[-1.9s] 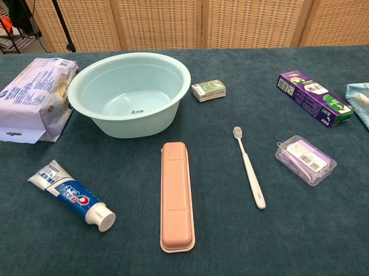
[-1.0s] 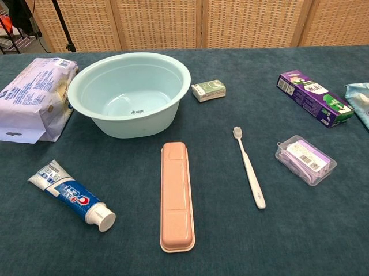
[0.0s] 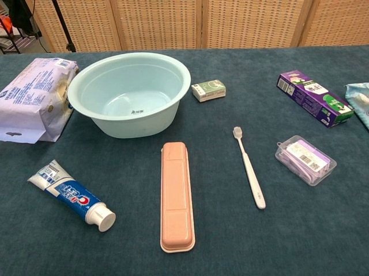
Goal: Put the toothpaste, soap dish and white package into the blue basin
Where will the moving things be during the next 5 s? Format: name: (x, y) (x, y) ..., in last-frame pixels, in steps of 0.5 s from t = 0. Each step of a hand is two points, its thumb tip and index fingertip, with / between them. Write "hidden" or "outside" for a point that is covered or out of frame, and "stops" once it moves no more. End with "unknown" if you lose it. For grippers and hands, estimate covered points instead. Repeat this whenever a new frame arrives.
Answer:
blue and white toothpaste tube: (73, 195) (73, 195) (73, 195) (73, 195) (73, 195) (70, 198) (76, 185) (80, 140) (94, 76) (119, 64) (131, 92)
left robot hand: outside (0, 170)/(13, 116) (2, 188)/(52, 136) (29, 209)/(82, 163) (43, 214)/(85, 181) (54, 211)/(81, 189) (65, 193)/(81, 174) (73, 149)/(84, 128) (87, 86)/(96, 65) (108, 72)/(116, 54) (109, 79)/(128, 41)

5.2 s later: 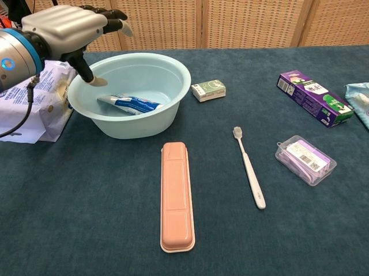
left robot hand: (107, 83)/(131, 35) (73, 96)/(101, 43) (16, 130)/(42, 70) (0, 155)/(4, 97) outside outside outside outside outside (0, 167)/(3, 113) (0, 167)/(3, 112)
right robot hand: outside outside outside outside outside outside (354, 200)/(306, 127) (326, 190)/(284, 123) (313, 185)/(275, 126) (314, 187)/(282, 135) (317, 186)/(290, 139)

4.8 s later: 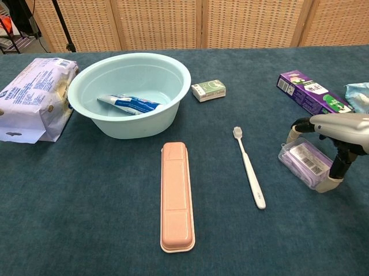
clear plastic box with purple contents: (307, 163) (309, 156) (317, 143) (294, 113) (265, 93) (225, 75) (166, 71) (140, 98) (136, 81) (132, 113) (132, 113)
right robot hand: (317, 189)/(289, 143) (317, 181)/(291, 135) (325, 170)/(298, 122) (305, 138)/(276, 93) (276, 117)/(247, 75) (235, 100)/(208, 59) (177, 96)/(150, 59) (152, 120)/(125, 81) (149, 107)/(119, 68) (143, 103)/(108, 55) (180, 89)/(148, 38)

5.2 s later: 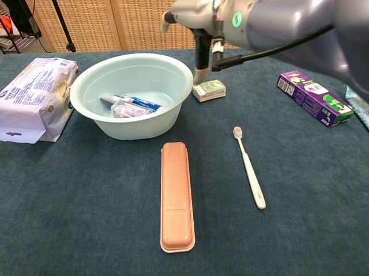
left robot hand: outside outside outside outside outside (0, 172)/(3, 122) (0, 172)/(4, 121) (0, 170)/(5, 120) (0, 165)/(6, 117) (0, 158)/(5, 115) (0, 155)/(7, 128)
right robot hand: (195, 83)/(164, 31) (278, 76)/(250, 22) (333, 126)/(300, 62) (350, 167)/(316, 97) (359, 181)/(322, 107) (367, 189)/(337, 111) (368, 188)/(353, 109) outside outside outside outside

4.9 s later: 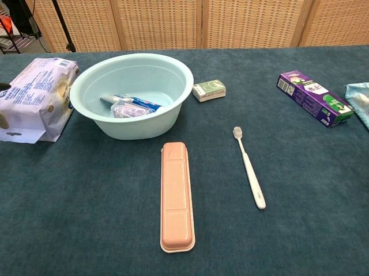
lavender-white tissue package: (36, 99) (36, 99) (36, 99) (36, 99) (36, 99) (35, 99) (36, 97) (35, 81) (31, 64) (13, 73) (29, 49)
left robot hand: (0, 155)/(6, 128) (0, 152)/(8, 128) (0, 149)/(10, 130) (6, 143)/(10, 135) (3, 141)/(3, 137) (1, 135)/(1, 131) (0, 121)/(0, 117) outside outside outside outside

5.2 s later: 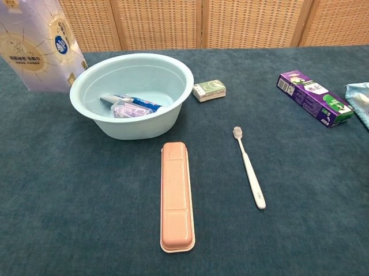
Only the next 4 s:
lavender-white tissue package: (37, 38) (52, 16) (94, 7) (138, 19) (139, 33) (124, 79) (123, 82) stops

